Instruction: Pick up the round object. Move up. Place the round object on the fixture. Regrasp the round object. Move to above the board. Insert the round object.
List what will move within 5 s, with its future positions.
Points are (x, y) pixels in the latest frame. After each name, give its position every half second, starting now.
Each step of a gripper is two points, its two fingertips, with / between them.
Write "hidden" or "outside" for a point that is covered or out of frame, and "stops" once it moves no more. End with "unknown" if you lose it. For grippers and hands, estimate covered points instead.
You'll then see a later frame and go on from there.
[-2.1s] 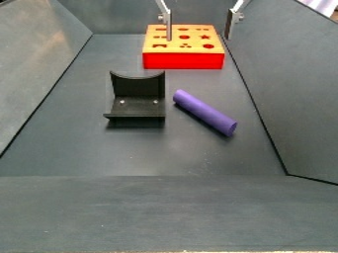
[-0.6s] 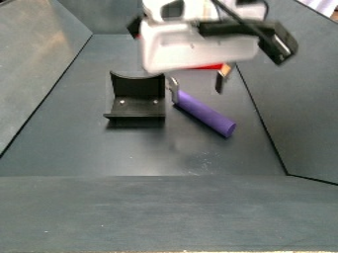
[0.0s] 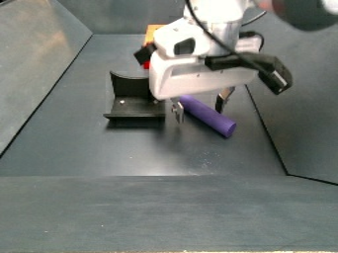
purple cylinder: (204, 114) (203, 114) (201, 115) (201, 109) (202, 94) (205, 74) (202, 50) (191, 30) (179, 13) (163, 12) (151, 15)
gripper: (181, 121)/(215, 113) (191, 120)/(206, 117) (190, 119)/(205, 115) (189, 116)/(204, 112) (191, 99)/(207, 96) (192, 80)/(209, 77) (196, 51)/(215, 49) (186, 28)/(206, 27) (167, 18)/(187, 17) (152, 14)/(171, 13) (135, 23)/(156, 23)

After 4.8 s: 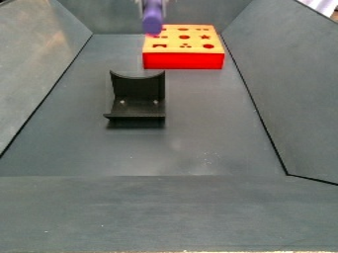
purple cylinder: (153, 11) (148, 21) (143, 31) (138, 41) (139, 66) (136, 79) stops
gripper: (142, 17)/(162, 16) (126, 25)/(146, 26) (126, 22)/(146, 23) (127, 31)/(147, 32) (128, 65)/(146, 65) (128, 84)/(145, 84) (118, 83)/(155, 83) (112, 60)/(153, 60) (108, 32)/(151, 31) outside outside

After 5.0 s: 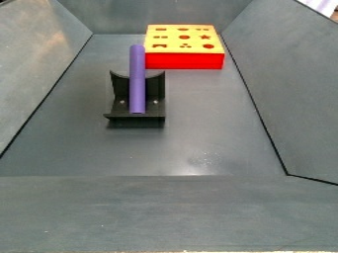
purple cylinder: (137, 79) (137, 79) (137, 79) (137, 79) (137, 79) (137, 79) (137, 79) (139, 78) (150, 52) (159, 24) (168, 5)
gripper: outside outside outside outside outside (114, 18)/(157, 15) (118, 52)/(157, 49) (131, 59)/(148, 58) (139, 35)/(157, 34) (145, 3)/(166, 2) outside

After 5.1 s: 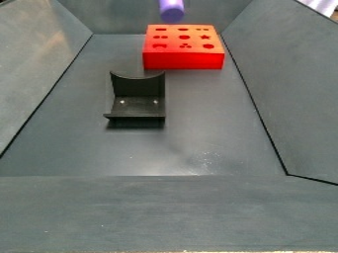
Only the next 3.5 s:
purple cylinder: (170, 1) hidden hidden hidden hidden (183, 3) (186, 13) (187, 16)

